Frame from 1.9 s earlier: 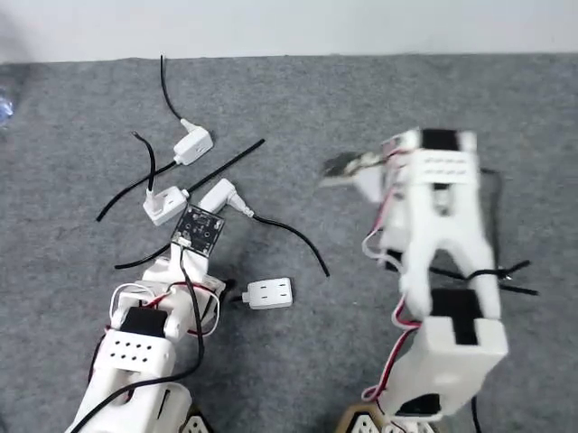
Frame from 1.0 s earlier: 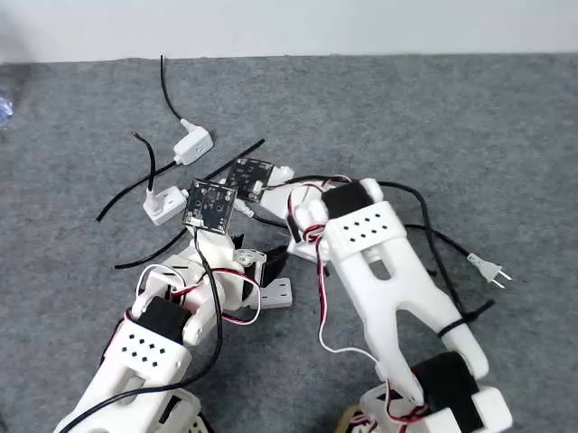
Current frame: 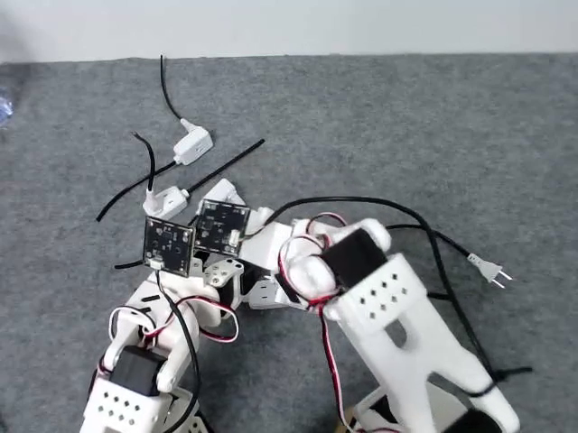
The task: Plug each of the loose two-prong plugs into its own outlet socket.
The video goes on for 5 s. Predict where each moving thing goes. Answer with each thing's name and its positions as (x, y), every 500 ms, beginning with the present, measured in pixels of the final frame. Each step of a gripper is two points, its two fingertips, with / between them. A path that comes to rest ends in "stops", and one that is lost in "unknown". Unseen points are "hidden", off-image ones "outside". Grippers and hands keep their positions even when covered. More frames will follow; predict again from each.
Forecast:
white two-prong plug with black cord: (312, 288) (313, 289) (324, 292) (346, 296) (358, 299) (357, 300) (356, 299) (347, 296) (314, 300) stops
left gripper: (221, 236)/(269, 248) (222, 236)/(270, 247) (223, 235)/(270, 247) (224, 235)/(270, 247) (224, 235)/(270, 248) (224, 236)/(270, 249) (224, 236)/(270, 249) (227, 240)/(272, 253) (239, 254)/(283, 270) stops
right gripper: (310, 295)/(315, 280) (311, 297)/(317, 281) (327, 299)/(332, 285) (363, 305)/(368, 289) (372, 309)/(377, 289) (355, 309)/(361, 291) (355, 307)/(360, 292) (347, 303)/(352, 289) (317, 307)/(322, 293) (308, 306)/(313, 291) (311, 304)/(317, 290)

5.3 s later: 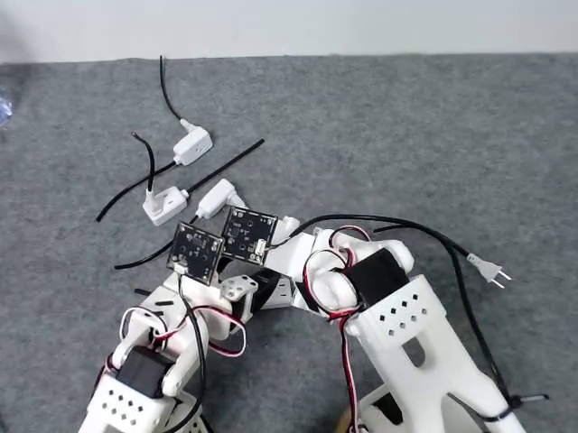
white two-prong plug with black cord: (313, 296) (313, 294) (318, 292) hidden hidden hidden hidden hidden hidden (255, 353) (255, 353)
white outlet socket with black cord: (269, 293) (269, 293) (269, 293) (269, 293) (269, 293) (269, 293) (266, 296) (262, 303) (262, 314) (264, 324) (263, 322)
left gripper: (239, 251)/(284, 268) (238, 247)/(284, 266) (238, 244)/(287, 262) (234, 250)/(282, 269) (211, 240)/(260, 253) (199, 245)/(244, 261) (167, 249)/(214, 265) (146, 260)/(196, 273) (121, 263)/(172, 269) (96, 261)/(148, 258) (88, 254)/(141, 244)
right gripper: (313, 303)/(319, 289) (313, 301)/(319, 287) (318, 300)/(323, 285) (400, 299)/(406, 283) (354, 304)/(356, 288) (301, 316)/(301, 299) (274, 319)/(275, 302) (261, 321)/(263, 305) (259, 334)/(261, 316) (260, 344)/(261, 323) (264, 332)/(264, 310)

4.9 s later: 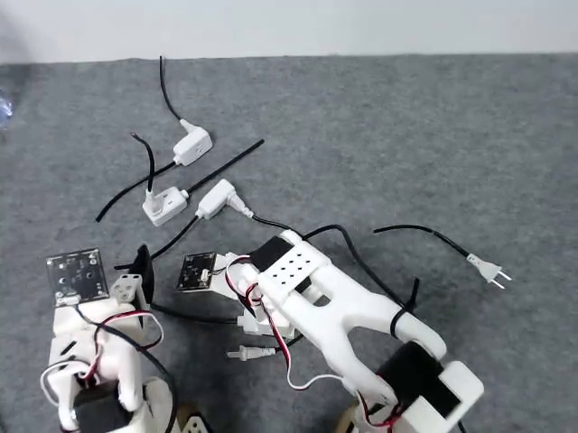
white two-prong plug with black cord: (255, 353) (255, 353) (255, 353) (255, 353) (255, 353) (255, 353) (286, 331) (321, 309) (332, 311) (325, 314) (316, 320)
white outlet socket with black cord: (264, 323) (261, 319) (257, 294) stops
left gripper: (91, 253)/(144, 244) (77, 260)/(128, 244) (78, 256)/(128, 243) (24, 279)/(69, 246) (18, 293)/(59, 262) (18, 293)/(59, 262) (25, 290)/(67, 263) (28, 290)/(71, 263) (29, 290)/(72, 264) (32, 286)/(75, 261) (36, 284)/(81, 259)
right gripper: (264, 333)/(264, 310) (263, 330)/(263, 307) (283, 308)/(283, 284) (268, 341)/(268, 317) (262, 366)/(259, 343) (263, 361)/(261, 345) (294, 338)/(294, 323) (330, 318)/(331, 303) (341, 320)/(344, 305) (337, 323)/(338, 309) (325, 329)/(325, 314)

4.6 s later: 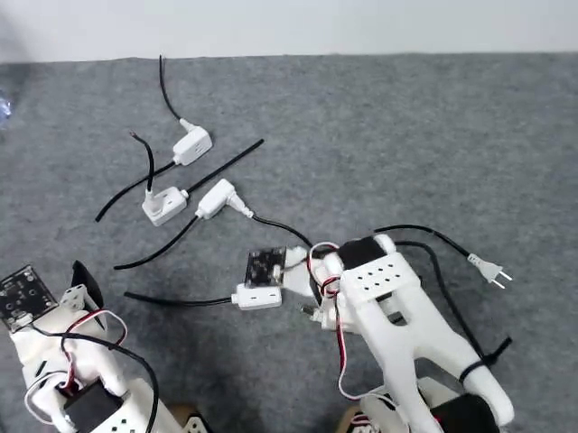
white two-prong plug with black cord: (322, 315) (314, 322) (306, 328) (304, 332) (303, 336) (304, 338) (309, 333) (314, 324) (308, 325) (305, 323) hidden
left gripper: (33, 285)/(76, 260) (37, 283)/(82, 259) (42, 281)/(88, 259) stops
right gripper: (335, 324)/(336, 309) (322, 330)/(322, 315) (309, 336)/(308, 320) (306, 339)/(303, 324) (306, 344)/(301, 328) (307, 345)/(303, 330) (311, 340)/(309, 325) (316, 331)/(318, 317) (309, 332)/(311, 318) (306, 330)/(308, 315) (303, 329)/(305, 315)

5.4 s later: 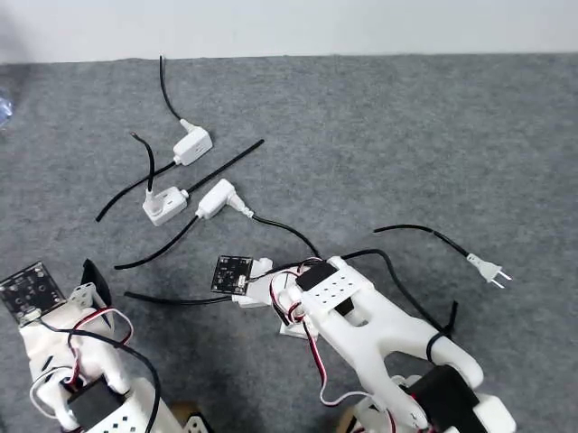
left gripper: (42, 281)/(88, 259) (98, 250)/(145, 234) (180, 226)/(211, 204) (246, 257)/(282, 250) (243, 261)/(278, 258) (238, 260)/(273, 257) (237, 259)/(272, 256) (238, 260)/(272, 256) (241, 262)/(275, 259) (218, 262)/(251, 255) (158, 259)/(189, 241)
right gripper: (301, 329)/(303, 315) (297, 312)/(303, 298) (303, 306)/(311, 291) (308, 296)/(315, 282) (304, 309)/(311, 295) (302, 312)/(309, 298) (302, 311)/(309, 297) (302, 311)/(309, 296) (302, 311)/(309, 297) (297, 306)/(303, 292) (284, 293)/(287, 279)

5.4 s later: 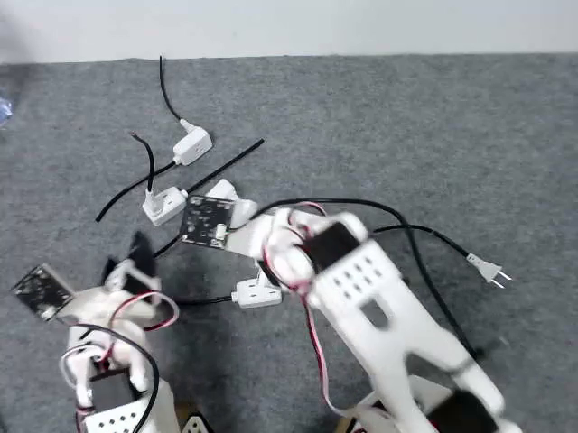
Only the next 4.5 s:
white two-prong plug with black cord: (269, 277) (271, 280) (273, 283) (273, 283) (274, 284) (269, 286) (268, 286) (268, 286) (268, 286) (293, 266)
white outlet socket with black cord: (257, 292) (257, 292) (257, 292) (258, 292) (258, 292) (253, 293) (252, 293) (252, 293) (252, 293) (275, 272)
left gripper: (110, 257)/(139, 231) (71, 273)/(99, 244) (63, 276)/(91, 246) (63, 276)/(91, 246) (63, 276)/(91, 246) (63, 276)/(91, 246) (82, 273)/(116, 249) (174, 262)/(208, 260) (241, 275)/(252, 309) (256, 262)/(259, 285)
right gripper: (275, 283)/(275, 269) (277, 285)/(274, 270) (278, 287)/(274, 273) (278, 288)/(275, 273) (277, 288)/(274, 274) (273, 291)/(269, 275) (294, 278)/(293, 257) (389, 240)/(403, 223) (406, 256)/(429, 253) (409, 256)/(433, 254)

